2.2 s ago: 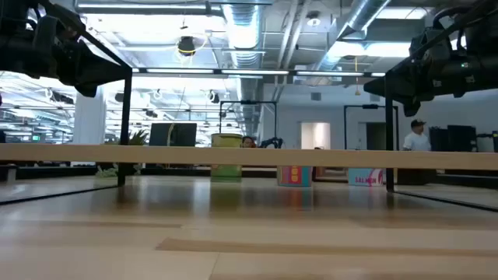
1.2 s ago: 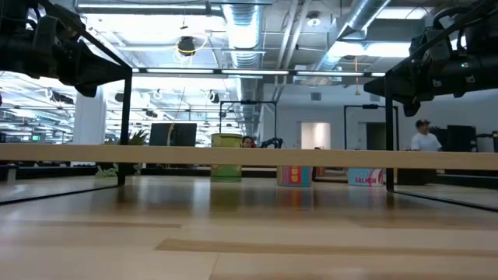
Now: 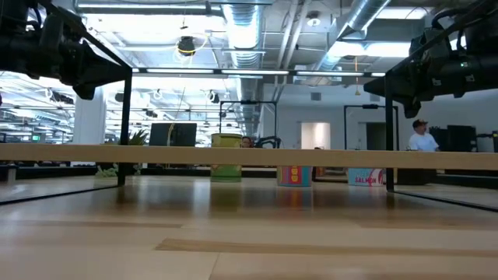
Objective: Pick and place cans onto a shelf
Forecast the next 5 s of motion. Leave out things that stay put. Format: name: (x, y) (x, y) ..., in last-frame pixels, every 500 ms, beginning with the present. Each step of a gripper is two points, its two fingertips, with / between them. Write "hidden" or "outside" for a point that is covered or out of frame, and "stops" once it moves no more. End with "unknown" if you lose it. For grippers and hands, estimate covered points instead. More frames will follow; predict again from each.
robot's left gripper: (131, 74)/(131, 74) (131, 71)/(131, 71) (133, 31)/(133, 31) (153, 74)/(153, 74) outside outside (191, 3)/(191, 3) (222, 86)/(222, 86) (229, 113)/(229, 111) (226, 123)/(225, 122) (230, 137)/(229, 139)
robot's right gripper: (363, 87)/(363, 89) (362, 69)/(362, 72) (375, 17)/(374, 19) (374, 10)/(372, 13) outside outside (327, 45)/(328, 46) (325, 69)/(326, 69) (326, 84)/(327, 84) stops

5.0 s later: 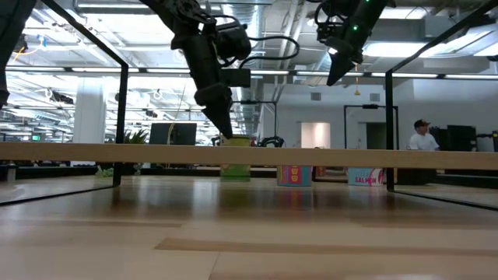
green can: (235, 159) (229, 158) (222, 113) (187, 94) (168, 95) (160, 101) (155, 106) (154, 107) (154, 107) (148, 107) (144, 107)
robot's left gripper: (230, 137)/(229, 139) (231, 135)/(231, 135) (219, 83)/(219, 83) (191, 55)/(191, 55) (172, 44)/(172, 44) (165, 58)/(165, 58) (157, 70)/(157, 70) (168, 49)/(167, 46) (232, 68)/(231, 67) (199, 90)/(197, 89) (188, 91)/(186, 91)

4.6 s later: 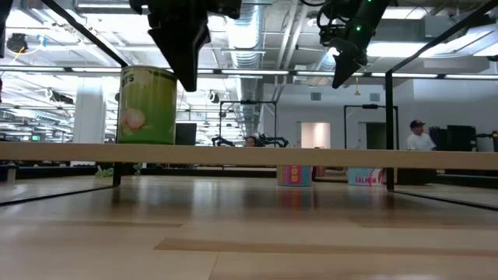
robot's left gripper: (194, 91)/(192, 91) (186, 91)/(184, 91) (177, 1)/outside outside outside outside outside outside outside outside outside
robot's right gripper: (333, 87)/(334, 87) (333, 87)/(334, 87) (343, 91)/(343, 91) (345, 87)/(346, 87) stops

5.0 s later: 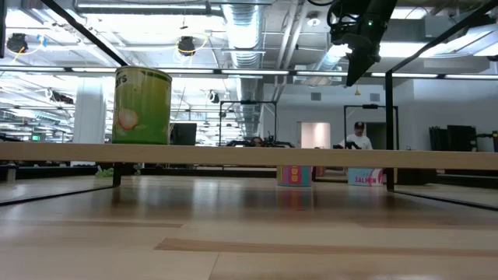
blue tomatoes can: hidden hidden (185, 8) (161, 30) (136, 52) (112, 74) (103, 75) (104, 79) (105, 82) (105, 82) (95, 85)
robot's left gripper: outside outside outside (167, 16)/(167, 16) (119, 14)/(119, 14) (109, 8)/(109, 8) (101, 9)/(101, 8) (102, 5)/outside outside (170, 54)/(160, 48) (163, 58)/(153, 57)
robot's right gripper: (347, 85)/(348, 86) (347, 85)/(348, 86) (347, 85)/(348, 86) (347, 85)/(348, 86) (347, 85)/(348, 86) (347, 85)/(348, 86) (348, 85)/(348, 86) (350, 86)/(351, 86) (359, 88)/(359, 88) stops

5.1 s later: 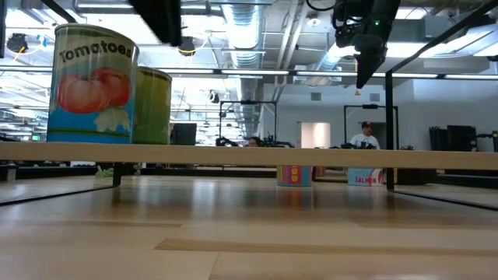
robot's left gripper: (179, 45)/(171, 43) outside outside outside outside outside outside outside outside stops

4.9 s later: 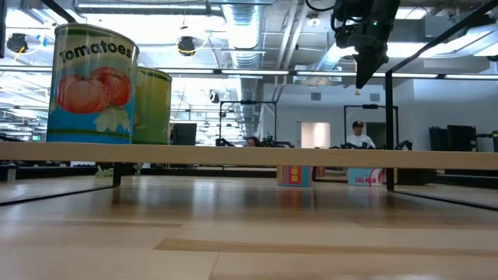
orange green beans can: hidden hidden hidden (95, 16) (140, 45) (193, 82) (186, 84) (189, 89) stops
robot's left gripper: outside outside outside outside outside (189, 21)/(189, 21) (185, 24)/(185, 24) (188, 27)/(184, 23) outside (224, 48)/(222, 48) (224, 50)/(223, 50)

